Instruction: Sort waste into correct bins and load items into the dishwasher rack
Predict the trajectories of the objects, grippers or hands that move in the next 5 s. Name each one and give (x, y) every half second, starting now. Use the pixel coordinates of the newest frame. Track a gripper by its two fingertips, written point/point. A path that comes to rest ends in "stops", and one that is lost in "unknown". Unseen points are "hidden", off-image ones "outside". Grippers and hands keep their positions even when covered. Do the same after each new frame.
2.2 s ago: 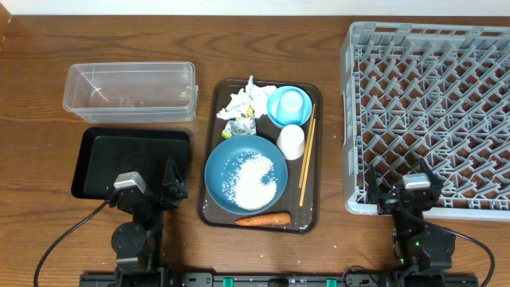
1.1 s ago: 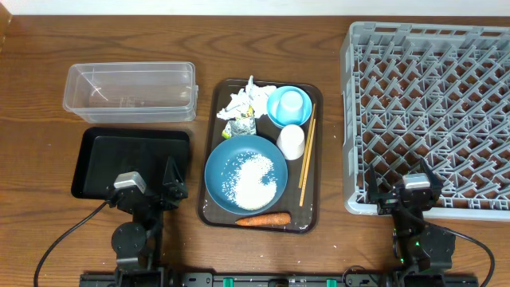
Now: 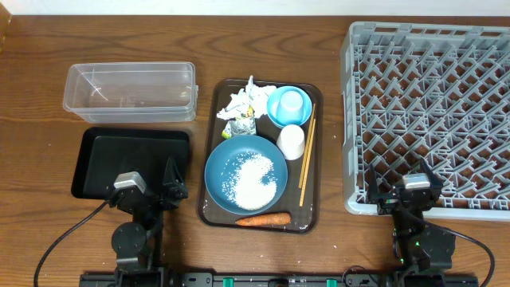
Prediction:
robot's left gripper: (133, 167)/(171, 159) (133, 167)/(171, 159) (133, 167)/(171, 159) (133, 167)/(171, 159) (135, 167)/(172, 159) (156, 162)/(185, 158) (159, 157)/(193, 151) (202, 154)/(231, 155) (218, 177)/(257, 179) (237, 187)/(275, 191) (254, 181)/(291, 191)

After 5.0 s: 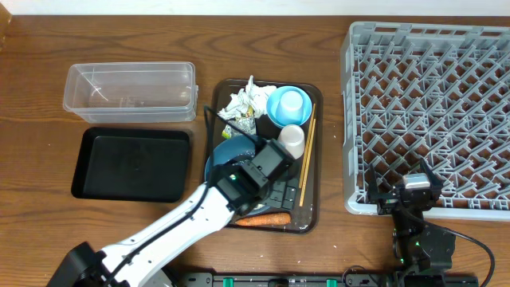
white rice: (253, 183) (253, 183) (253, 183) (253, 183) (253, 183) (251, 182) (249, 180) (249, 180) (249, 181) (245, 180) (241, 178)
robot's left gripper: (254, 181)/(291, 191) (250, 178)/(284, 191) (263, 182)/(293, 195) (263, 187)/(288, 197) (269, 188)/(284, 194) (274, 189)/(279, 191) (282, 181)/(283, 182) (272, 186)/(291, 193) (275, 192)/(283, 195) (278, 193)/(279, 193) (282, 186)/(283, 187)

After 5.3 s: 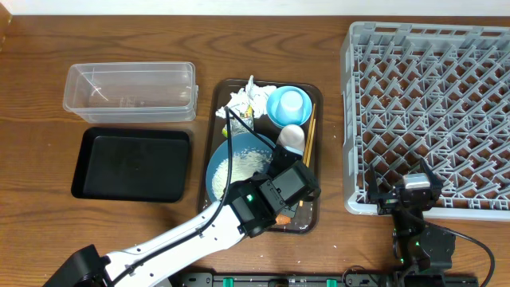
dark blue plate: (245, 173) (233, 160) (207, 144) (186, 133) (183, 137) (176, 142) (168, 140) (162, 146) (157, 144) (150, 139) (141, 141)
white rice: (239, 177) (223, 166) (197, 152) (179, 143) (179, 154) (171, 164) (159, 167) (154, 173) stops
robot's left gripper: (282, 184)/(282, 184) (276, 176)/(276, 176) (248, 151)/(249, 151) (218, 125)/(219, 125) (204, 122)/(205, 121) (191, 125)/(192, 124) (177, 122)/(177, 121) (166, 126)/(166, 126) (154, 123)/(154, 123) (140, 121)/(140, 120) (124, 124)/(124, 123)

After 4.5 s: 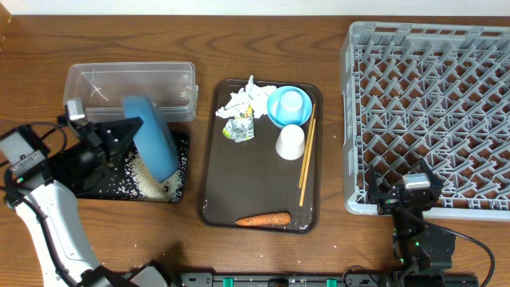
dark blue plate: (150, 139) (141, 141) (138, 143) (137, 144) (138, 148) (142, 148) (172, 152) (207, 158) (236, 162) (241, 165) (241, 165)
crumpled foil wrapper: (239, 128) (239, 128) (239, 128) (239, 128) (239, 128) (239, 128) (239, 127) (239, 126) (238, 125) (233, 121) (232, 120)
robot's left gripper: (140, 121)/(140, 120) (124, 124)/(124, 123) (124, 124)/(124, 124) (130, 129)/(130, 128) (135, 131)/(136, 130) (140, 129)/(140, 129) (180, 138)/(180, 137) (239, 162)/(239, 162) (272, 160)/(273, 160) (269, 163)/(281, 165) (264, 172)/(276, 175)

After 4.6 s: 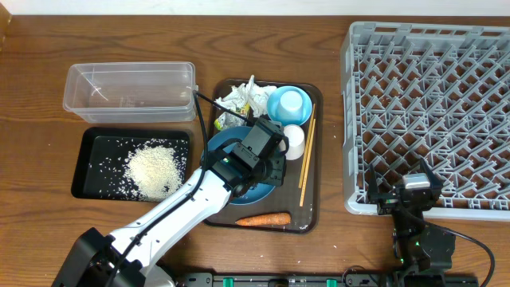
robot's left gripper: (271, 164)/(282, 166) (258, 180)/(271, 183) (265, 217)/(280, 228) (260, 211)/(274, 223) (262, 213)/(275, 226) (265, 217)/(278, 231) (268, 212)/(284, 230) (265, 212)/(280, 229) (265, 211)/(281, 226) (265, 213)/(280, 226) (268, 215)/(276, 222)

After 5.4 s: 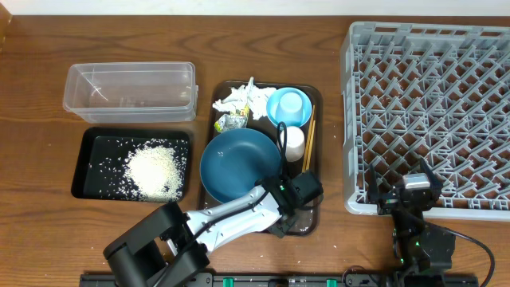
orange carrot: hidden hidden (214, 162) (158, 152) (151, 159) (151, 159) hidden hidden (151, 159) stops
robot's left gripper: (267, 215)/(274, 221) (278, 199)/(288, 207) (216, 148)/(227, 149) (138, 150)/(150, 142) (137, 158)/(148, 149) (167, 142)/(191, 126) (191, 164)/(218, 145) (198, 177)/(228, 158) (221, 183)/(251, 165) (234, 182)/(264, 167) (237, 167)/(267, 155)

